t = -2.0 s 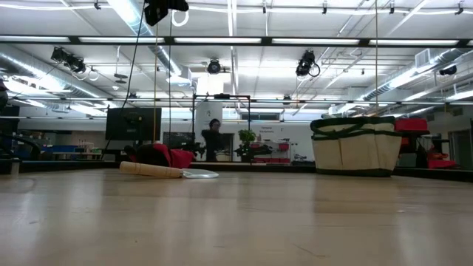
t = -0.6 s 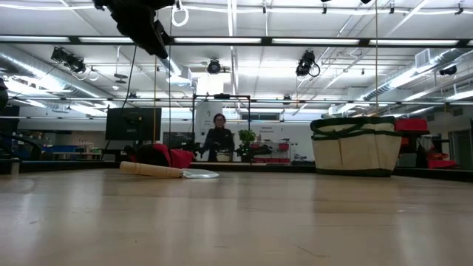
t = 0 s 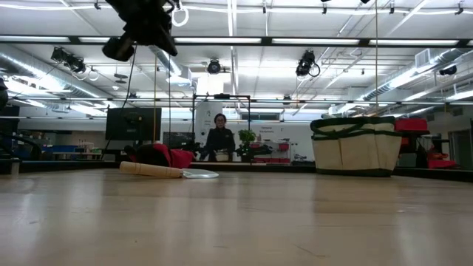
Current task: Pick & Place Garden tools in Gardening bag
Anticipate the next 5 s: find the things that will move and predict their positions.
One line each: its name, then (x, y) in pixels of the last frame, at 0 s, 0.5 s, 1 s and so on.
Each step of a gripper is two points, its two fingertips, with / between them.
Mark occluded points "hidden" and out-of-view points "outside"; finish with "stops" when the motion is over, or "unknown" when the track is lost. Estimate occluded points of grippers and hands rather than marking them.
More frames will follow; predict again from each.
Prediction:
robot's left gripper: (175, 55)/(175, 54) (164, 64)/(165, 63) (160, 90)/(161, 89) (167, 121)/(168, 121) (175, 128)/(187, 125) (177, 124)/(181, 118) (177, 119)/(178, 112) (214, 73)/(214, 62) (239, 13)/(238, 1) (241, 15)/(239, 7) (241, 15)/(239, 7)
robot's right gripper: outside/(322, 0) outside outside outside outside outside outside outside stops

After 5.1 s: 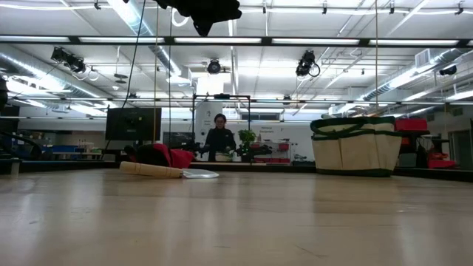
robot's left gripper: (241, 15)/(239, 7) (241, 18)/(239, 10) (243, 13)/(241, 5) outside outside outside outside outside outside (239, 31)/(241, 20) (199, 75)/(207, 66)

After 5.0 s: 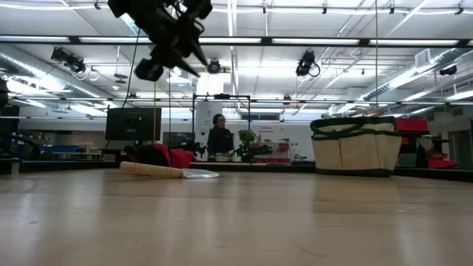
wooden-handled garden trowel: (168, 171) (168, 171) (168, 171) (168, 171) (168, 171) (168, 171) (168, 171) (168, 171) (168, 171) (170, 172) (184, 159)
robot's left gripper: (199, 75)/(207, 66) (186, 90)/(196, 83) (186, 87)/(195, 79) (187, 84)/(196, 75) (163, 105)/(173, 99) (146, 142)/(154, 139) (142, 157)/(146, 156) (143, 158)/(148, 158) (134, 172)/(137, 174) (133, 172)/(135, 173) (140, 166)/(142, 166)

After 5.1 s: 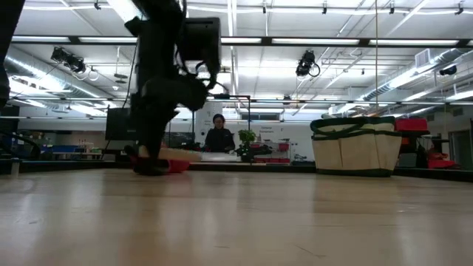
wooden-handled garden trowel: (188, 155) (211, 118) (233, 80) (219, 74) (202, 74) (209, 61) (232, 28) (242, 10) (243, 6) (245, 4) (249, 3)
robot's left gripper: (150, 157)/(152, 157) (202, 103)/(206, 101) (221, 76)/(225, 73) (198, 73)/(201, 70) (175, 82)/(178, 80) (185, 75)/(189, 71) (229, 31)/(232, 23) (235, 19)/(238, 10) (241, 6)/outside (241, 6)/outside (241, 2)/outside

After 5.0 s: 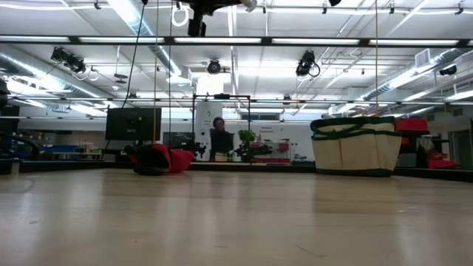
wooden-handled garden trowel: (249, 3) (253, 0) hidden hidden (270, 0) stops
robot's left gripper: (241, 2)/outside outside outside outside outside outside outside outside outside outside outside

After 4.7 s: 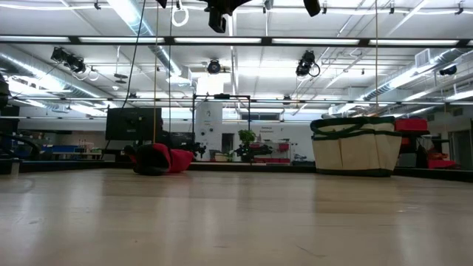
wooden-handled garden trowel: (268, 1) (273, 3) (281, 5) (287, 8) (299, 10) (303, 11) (306, 20) (308, 30) (315, 41) (327, 41) (341, 32)
robot's left gripper: outside outside (256, 7)/outside outside outside outside stops
robot's right gripper: outside outside outside outside outside outside (294, 1)/(295, 4) (300, 21)/(302, 22) (306, 33)/(308, 34) (316, 46)/(318, 46) (334, 24)/(336, 25)

